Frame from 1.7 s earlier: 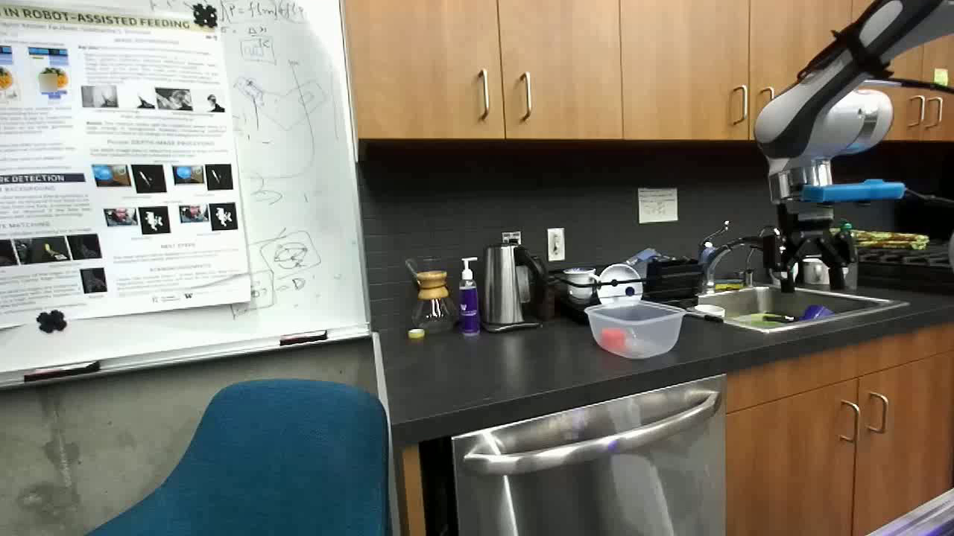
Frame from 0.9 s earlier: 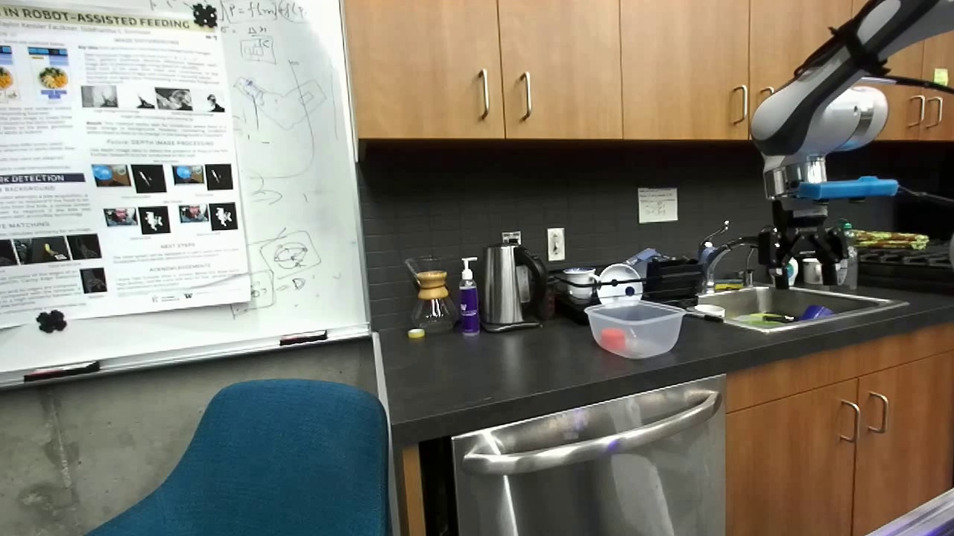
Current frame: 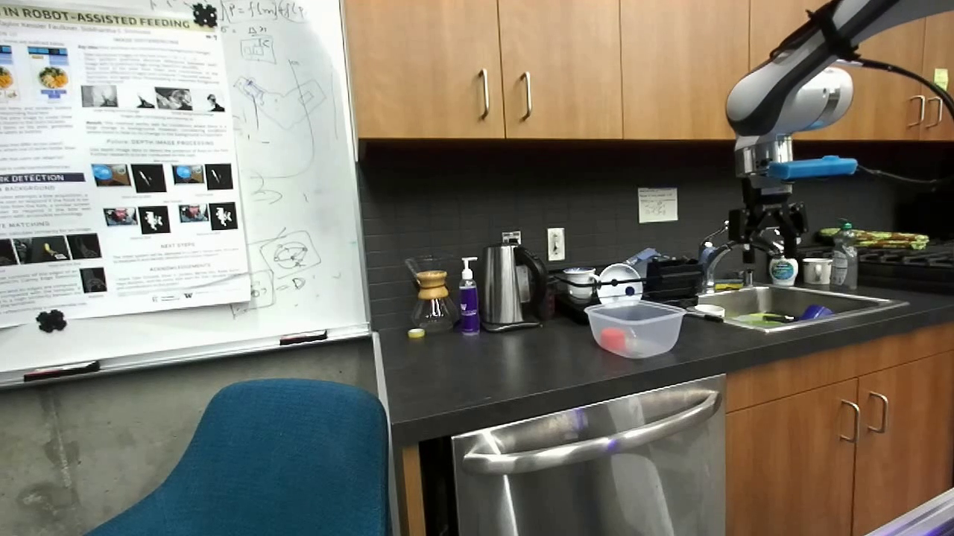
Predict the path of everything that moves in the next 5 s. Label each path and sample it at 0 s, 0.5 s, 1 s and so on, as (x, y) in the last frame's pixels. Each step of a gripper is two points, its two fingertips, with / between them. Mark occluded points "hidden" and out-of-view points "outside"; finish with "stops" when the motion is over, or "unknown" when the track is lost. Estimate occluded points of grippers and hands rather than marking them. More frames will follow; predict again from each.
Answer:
gripper: (788, 261)/(750, 266) (757, 249)/(722, 255) (727, 245)/(695, 251) (696, 242)/(667, 249) (677, 241)/(648, 248) (661, 244)/(633, 250) (648, 249)/(619, 256) (648, 269)/(619, 275) (644, 275)/(616, 282) (635, 281)/(606, 286) (630, 289)/(601, 293)

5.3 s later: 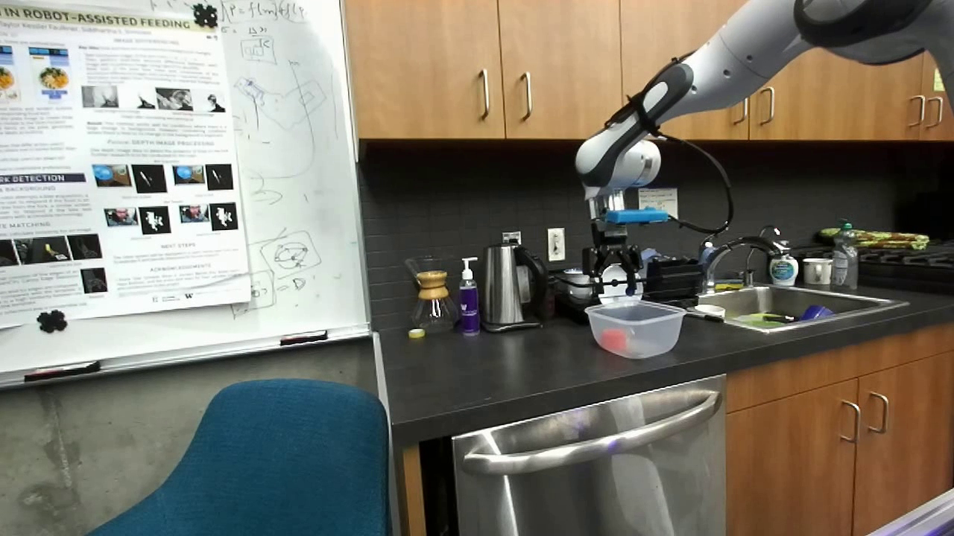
gripper: (631, 291)/(602, 295) (633, 296)/(602, 297) (638, 301)/(607, 302) (652, 300)/(622, 304) (640, 307)/(611, 312) (627, 309)/(599, 315) (630, 315)/(601, 320) (636, 325)/(607, 331) (632, 324)/(604, 330) (625, 320)/(598, 327) (616, 325)/(589, 331)

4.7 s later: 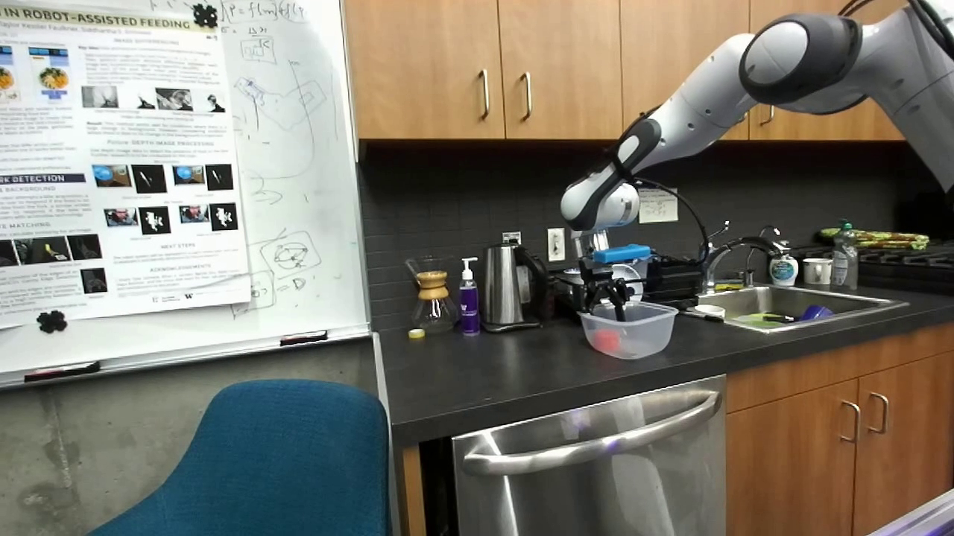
gripper: (621, 322)/(594, 329) (616, 325)/(589, 332) (627, 322)/(604, 327) (636, 315)/(610, 321) (638, 319)/(610, 325) (630, 331)/(602, 337) (626, 337)/(604, 342) (623, 342)/(615, 344) (635, 333)/(614, 338) (634, 317)/(606, 323) (624, 320)/(596, 326)

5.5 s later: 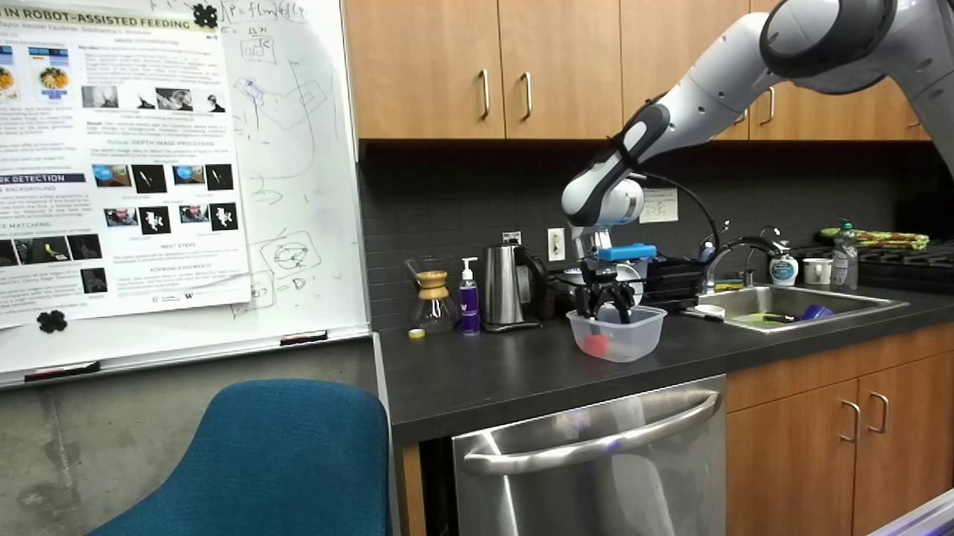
clear plastic container: (616, 332) (613, 333) (611, 333) (611, 333) (610, 333) (609, 334) (607, 334) (605, 335) (598, 335) stops
gripper: (626, 329)/(598, 335) (626, 334)/(598, 340) (626, 336)/(599, 342) (617, 321)/(596, 334) (620, 323)/(597, 334) (626, 322)/(597, 324) (617, 322)/(587, 323) (604, 325)/(574, 325) (600, 344)/(571, 345) (590, 347)/(572, 350) (594, 334)/(578, 337)

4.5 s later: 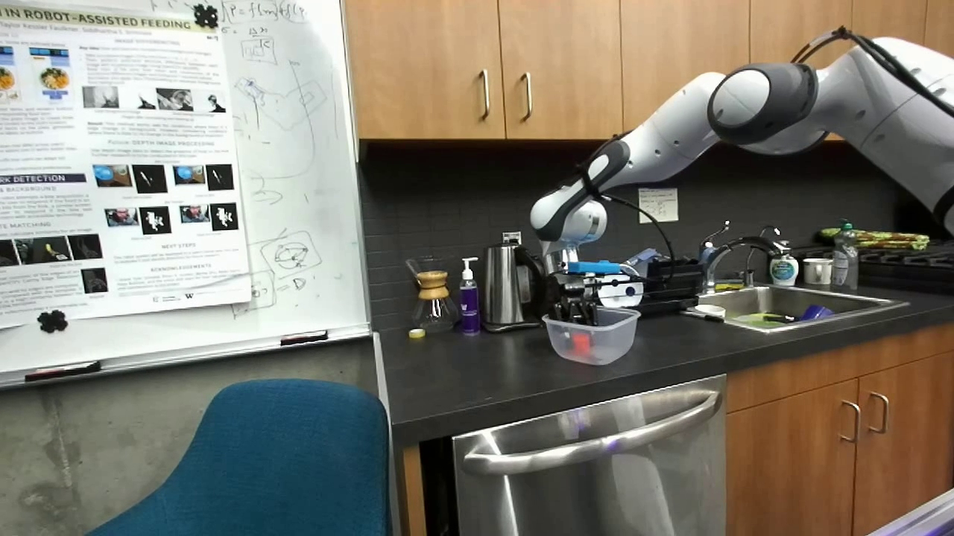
small red cup: (581, 342) (596, 326) (610, 310) (628, 299) (600, 331) (586, 344) stops
gripper: (590, 347)/(573, 349) (595, 332)/(579, 335) (617, 311)/(600, 313) (641, 301)/(623, 302) (665, 296)/(645, 297) (680, 295)/(654, 295) (682, 294)/(653, 295) (664, 285)/(641, 292) (658, 284)/(636, 291) (638, 281)/(617, 289) (626, 276)/(604, 283)

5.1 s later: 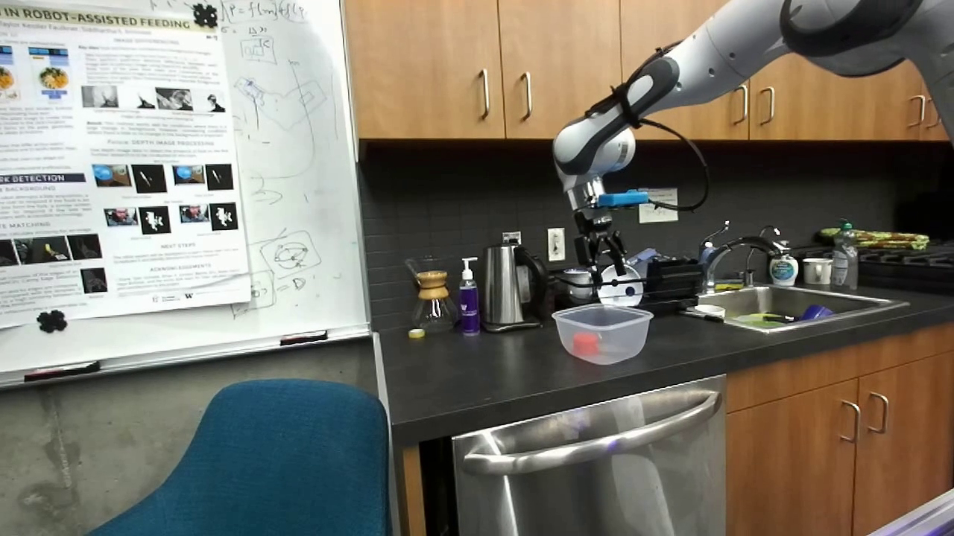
gripper: (622, 277)/(600, 283) (603, 281)/(581, 287) (603, 287)/(579, 293) (607, 308)/(582, 314) (601, 321)/(576, 328) (592, 322)/(567, 329) (593, 330)/(569, 338) (612, 340)/(586, 349) (630, 336)/(602, 347) (622, 329)/(596, 338) (614, 331)/(589, 342)

